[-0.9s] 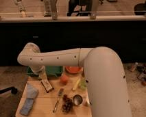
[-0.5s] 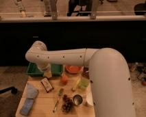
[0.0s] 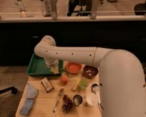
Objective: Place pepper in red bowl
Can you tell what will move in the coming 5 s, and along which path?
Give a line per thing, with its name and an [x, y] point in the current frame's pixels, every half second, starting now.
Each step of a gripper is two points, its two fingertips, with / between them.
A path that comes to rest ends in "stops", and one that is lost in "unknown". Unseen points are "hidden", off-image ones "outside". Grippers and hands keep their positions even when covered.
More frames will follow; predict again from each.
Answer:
green chili pepper: [64, 71] [64, 71] [64, 71] [64, 69] [66, 66] [70, 67] [71, 67] [72, 67] [73, 67] [74, 67] [75, 67]
robot's right gripper: [57, 70]/[58, 71] [59, 70]/[59, 71] [59, 70]/[59, 71] [59, 69]/[59, 69] [61, 65]/[61, 66] [66, 65]/[66, 66] [67, 65]/[67, 66] [67, 65]/[67, 66] [68, 66]/[68, 66] [71, 65]/[71, 65] [72, 65]/[72, 66]

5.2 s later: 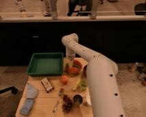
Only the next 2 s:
robot's right gripper: [72, 65]/[72, 66] [73, 66]/[72, 67] [73, 66]/[73, 68] [74, 63]/[72, 71] [74, 62]/[72, 71]

